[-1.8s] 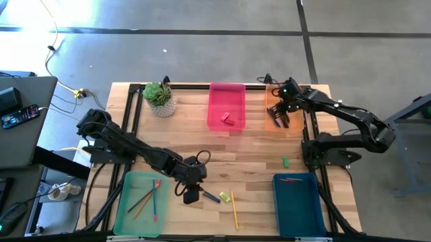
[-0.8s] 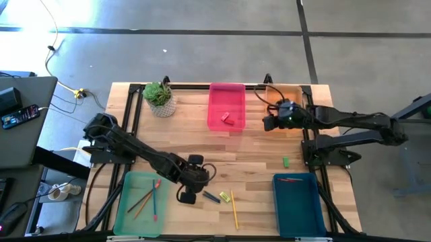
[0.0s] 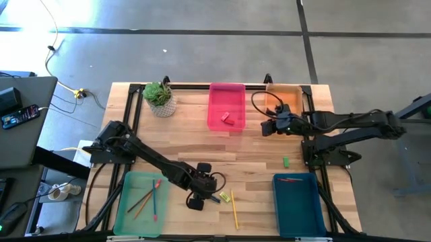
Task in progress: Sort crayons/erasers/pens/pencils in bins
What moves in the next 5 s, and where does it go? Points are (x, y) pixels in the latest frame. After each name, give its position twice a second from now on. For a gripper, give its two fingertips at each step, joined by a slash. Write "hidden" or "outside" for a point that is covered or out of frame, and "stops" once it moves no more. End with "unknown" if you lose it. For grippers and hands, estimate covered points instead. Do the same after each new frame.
dark green crayon: (212, 196) (212, 196) (212, 196) (212, 196) (213, 196) (214, 192) (223, 175) (242, 155) (248, 139) (255, 123) (257, 119)
robot's left gripper: (210, 186)/(208, 194) (209, 188)/(207, 195) (209, 187)/(208, 194) (209, 187)/(208, 193) (208, 190)/(208, 190) (205, 188)/(205, 188) (215, 174)/(215, 175) (237, 155)/(237, 155) (249, 137)/(249, 137) (253, 126)/(253, 126) (253, 123)/(253, 123)
robot's right gripper: (261, 124)/(265, 123) (260, 125)/(265, 124) (260, 126)/(265, 125) (260, 126)/(265, 125) (260, 125)/(264, 123) (260, 130)/(264, 126) (260, 136)/(262, 132) (267, 134)/(268, 128) (264, 132)/(264, 125) (260, 122)/(261, 115) (254, 118)/(255, 112)

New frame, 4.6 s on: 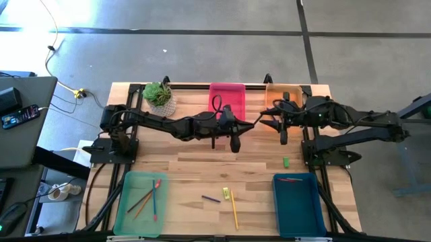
dark green crayon: (257, 120) (257, 119) (265, 133) (272, 148) hidden (291, 184) hidden hidden hidden hidden (290, 183)
robot's left gripper: (253, 125)/(253, 125) (253, 122)/(253, 123) (251, 122)/(251, 122) (241, 122)/(242, 127) (224, 111)/(226, 115) (214, 105)/(216, 109) (214, 105)/(215, 109) (207, 109)/(208, 113) (197, 112)/(198, 116) (196, 121)/(197, 125) (199, 118)/(200, 122)
robot's right gripper: (259, 121)/(260, 114) (254, 117)/(255, 113) (256, 117)/(256, 116) (266, 138)/(266, 137) (277, 160)/(277, 160) (286, 179)/(286, 179) (288, 190)/(290, 189) (279, 197)/(284, 196) (279, 190)/(284, 189) (284, 163)/(290, 162) (287, 152)/(292, 150)

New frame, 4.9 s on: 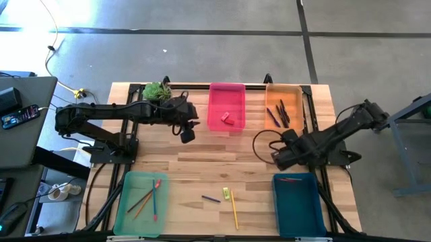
green eraser: hidden (286, 162) (286, 162) (286, 163) (287, 163) (285, 161) (269, 148) (252, 126) (245, 108) (240, 104) hidden
robot's left gripper: (198, 119)/(199, 123) (201, 116)/(202, 120) (200, 115)/(201, 119) (200, 114)/(201, 118) (201, 114)/(202, 117) (197, 112)/(198, 115) (192, 112)/(194, 115) (192, 113)/(194, 116) (192, 113)/(194, 116) (193, 113)/(194, 117) (193, 122)/(196, 128)
robot's right gripper: (286, 152)/(291, 150) (284, 155)/(290, 154) (279, 160)/(288, 160) (282, 162)/(290, 162) (284, 163)/(292, 163) (288, 162)/(290, 162) (269, 154)/(270, 154) (247, 128)/(248, 128) (244, 104)/(245, 103) (236, 110)/(237, 108) (230, 120)/(232, 118)

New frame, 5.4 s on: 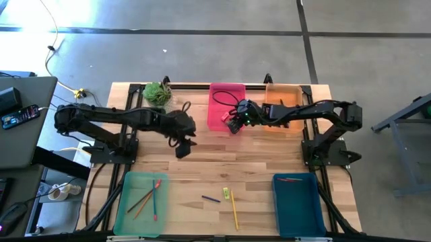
purple crayon: (211, 198) (211, 198) (211, 198) (211, 198) (211, 198) hidden hidden hidden hidden (225, 196) (234, 186)
robot's left gripper: (195, 137)/(196, 144) (196, 157)/(196, 165) (196, 170)/(196, 178) (201, 180)/(201, 188) (205, 190)/(205, 198) (204, 195)/(204, 202) (205, 194)/(206, 201) (206, 196)/(206, 197) (206, 197)/(206, 198) (216, 200)/(216, 200) (236, 183)/(236, 183)
robot's right gripper: (230, 120)/(234, 116) (232, 114)/(237, 110) (239, 113)/(244, 109) (240, 118)/(245, 113) (240, 119)/(245, 115) (240, 119)/(245, 115) (241, 120)/(245, 116) (247, 125)/(250, 120) (256, 148)/(257, 142) (260, 164)/(260, 156) (262, 172)/(261, 164)

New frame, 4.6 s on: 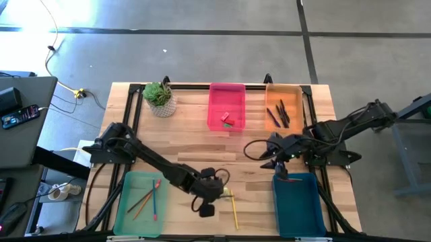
purple crayon: (225, 196) (237, 183) (249, 169) (261, 156) (261, 153) (261, 154) hidden hidden hidden hidden hidden
robot's left gripper: (219, 197)/(219, 197) (240, 181)/(240, 181) (252, 171)/(252, 171) (257, 160)/(257, 160) (258, 157)/(258, 157) (256, 155)/(256, 159) (243, 153)/(244, 159) (229, 155)/(231, 161) (215, 161)/(217, 166) (200, 169)/(202, 175) (192, 163)/(194, 169)
robot's right gripper: (261, 167)/(260, 159) (263, 173)/(261, 164) (265, 167)/(263, 158) (263, 158)/(263, 149) (262, 151)/(262, 149) (264, 152)/(264, 151) (274, 168)/(274, 167) (285, 188)/(285, 187) (295, 202)/(295, 202) (294, 209)/(295, 208) (291, 208)/(295, 203)

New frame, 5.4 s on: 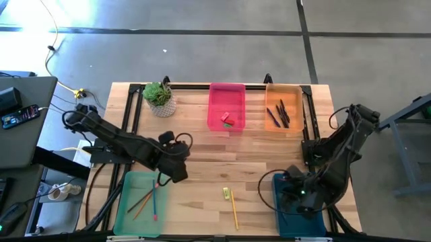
yellow pencil: (234, 210) (234, 210) (234, 210) (234, 210) (234, 210) (235, 209) (236, 209) hidden hidden (224, 184) (216, 172)
robot's left gripper: (185, 152)/(187, 158) (173, 145)/(175, 150) (165, 134)/(168, 138) (162, 128)/(165, 132) (162, 125)/(165, 130) (162, 126)/(165, 131) (162, 128)/(165, 133) (163, 131)/(165, 137) (172, 137)/(173, 144) (187, 146)/(186, 154) (196, 153)/(194, 162)
robot's right gripper: (280, 195)/(285, 191) (258, 188)/(262, 184) (239, 193)/(245, 190) (233, 202)/(239, 200) (230, 209)/(236, 207) (232, 209)/(237, 207) (236, 208)/(236, 208) (235, 207)/(235, 207) (228, 197)/(228, 197) (226, 184)/(226, 184) (219, 169)/(219, 169)

